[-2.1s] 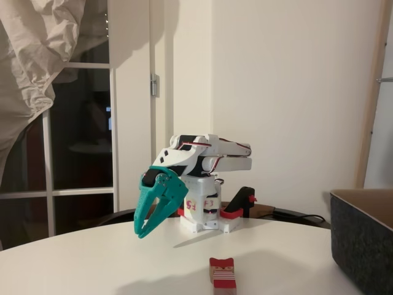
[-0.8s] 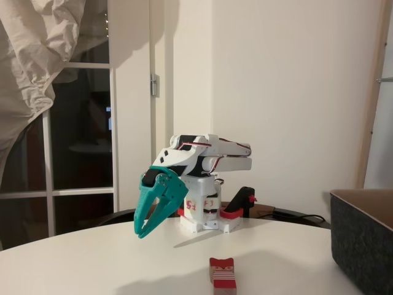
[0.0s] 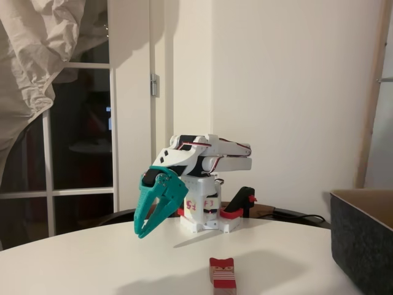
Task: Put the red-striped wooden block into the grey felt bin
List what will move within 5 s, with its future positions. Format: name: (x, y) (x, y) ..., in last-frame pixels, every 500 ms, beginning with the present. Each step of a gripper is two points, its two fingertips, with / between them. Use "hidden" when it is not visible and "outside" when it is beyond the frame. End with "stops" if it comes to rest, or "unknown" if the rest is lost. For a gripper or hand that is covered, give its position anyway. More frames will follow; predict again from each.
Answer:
gripper: (116, 201)/(116, 201) (116, 201)/(116, 201) (115, 201)/(114, 200) (108, 163)/(107, 162) (125, 64)/(125, 64) (112, 28)/(105, 22) (118, 142)/(97, 116) (174, 188)/(147, 171) (228, 217)/(229, 214) (253, 250)/(267, 257) (274, 277)/(296, 286)

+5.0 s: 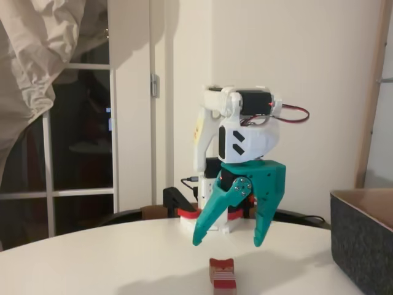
gripper: (274, 277)/(296, 286) (259, 284)/(270, 294) (232, 290)/outside (228, 289)/outside (242, 271)/(246, 278) (271, 267)/(292, 272) (270, 283)/(289, 292) outside outside outside outside

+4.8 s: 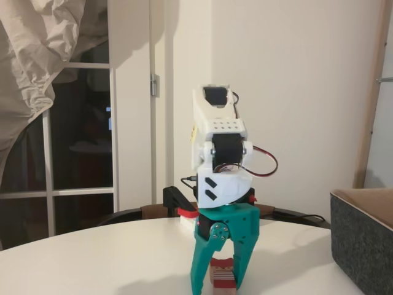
red-striped wooden block: (223, 278) (220, 280) (214, 280) (199, 276) (179, 260) (167, 236) (165, 204) (167, 163) (189, 118) (251, 83) hidden
gripper: outside outside outside outside (173, 277)/(165, 273) (155, 241)/(146, 234) (154, 187)/(146, 177) (159, 130)/(152, 117) (181, 62)/(175, 47) (252, 14)/outside (371, 5)/outside

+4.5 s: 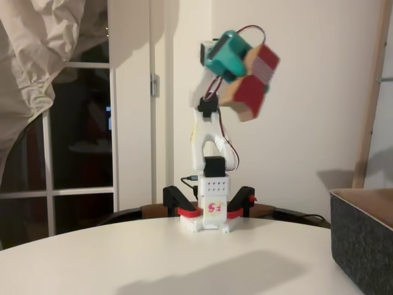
gripper: (252, 14)/outside (371, 5)/outside outside outside outside outside (220, 45)/(209, 27) (86, 88)/(78, 77) (75, 146)/(72, 142) (99, 177)/(99, 177) (106, 191)/(106, 190)

